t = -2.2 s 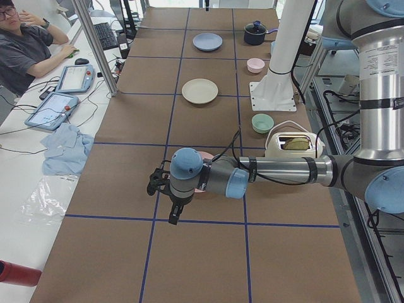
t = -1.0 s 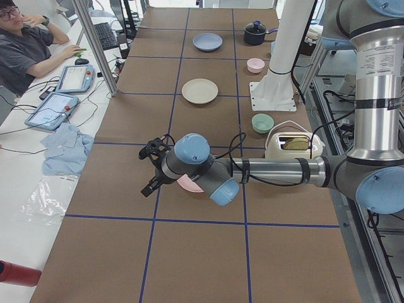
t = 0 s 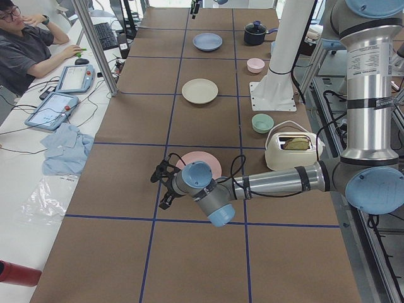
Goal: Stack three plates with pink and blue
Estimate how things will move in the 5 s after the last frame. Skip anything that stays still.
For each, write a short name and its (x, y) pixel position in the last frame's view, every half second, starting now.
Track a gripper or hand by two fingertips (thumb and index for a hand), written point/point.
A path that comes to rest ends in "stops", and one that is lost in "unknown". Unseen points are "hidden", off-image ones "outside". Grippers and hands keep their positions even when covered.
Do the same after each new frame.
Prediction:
pink plate: (198, 171) (198, 171) (198, 171) (196, 165) (194, 154) (190, 132) (186, 100) (192, 94) (198, 89) stops
robot's left gripper: (163, 202)/(174, 184) (177, 201)/(184, 183) (185, 195)/(190, 181) (190, 189)/(191, 186) (191, 177)/(192, 176) (182, 147)/(182, 147) (182, 109)/(183, 108) (191, 98)/(191, 97) (194, 98)/(194, 97) (195, 99)/(196, 95) (192, 102)/(194, 89)

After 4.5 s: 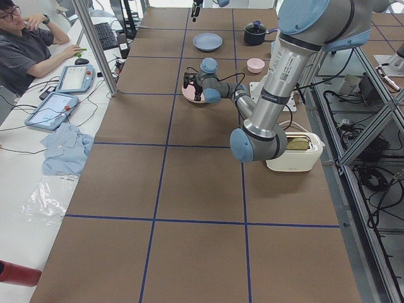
blue plate: (207, 42) (207, 42) (207, 42) (207, 42) (207, 42) (207, 42) (208, 45) (194, 47) (192, 56) (198, 72) (204, 86)
hand (with wristwatch) on the left: (26, 25)/(21, 19) (26, 25)/(21, 19) (26, 25)/(21, 19) (26, 25)/(21, 19) (26, 25)/(21, 19) (26, 25)/(21, 19) (26, 24)/(21, 19) (26, 24)/(21, 18) (35, 30)/(33, 26) (51, 40)/(54, 40) (66, 50)/(73, 53)
robot's left gripper: (195, 99)/(196, 94) (191, 102)/(194, 89) (176, 114)/(184, 102) (167, 124)/(177, 113) (167, 124)/(177, 113) (167, 124)/(177, 112) (167, 124)/(177, 112) (165, 125)/(175, 114) (147, 144)/(161, 134) (130, 174)/(149, 163) (131, 178)/(149, 166)
robot's right gripper: (194, 22)/(192, 18) (196, 23)/(194, 18) (206, 25)/(205, 20) (210, 32)/(208, 27) (210, 37)/(208, 33) (209, 37)/(208, 36) (207, 36)/(207, 36) (195, 37)/(195, 37) (190, 49)/(190, 48) (199, 69)/(199, 69) (205, 75)/(205, 75)

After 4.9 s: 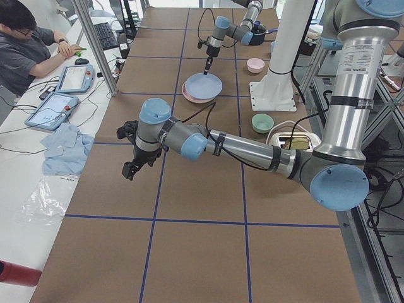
hand (with wristwatch) on the left: (66, 50)/(73, 53) (69, 50)/(76, 52) (72, 50)/(79, 51) (79, 49)/(88, 51) stops
robot's left gripper: (131, 178)/(149, 166) (132, 180)/(151, 167) (136, 185)/(153, 171) (145, 213)/(161, 195) (168, 235)/(177, 212) (170, 225)/(177, 201) (171, 225)/(178, 202) (168, 224)/(176, 201) stops
robot's right gripper: (205, 75)/(205, 75) (202, 74)/(202, 72) (194, 65)/(195, 60) (183, 42)/(183, 36) (184, 22)/(182, 15) (200, 12)/(199, 7) (209, 7)/(208, 2) (210, 6)/(208, 1) (207, 4)/outside stops

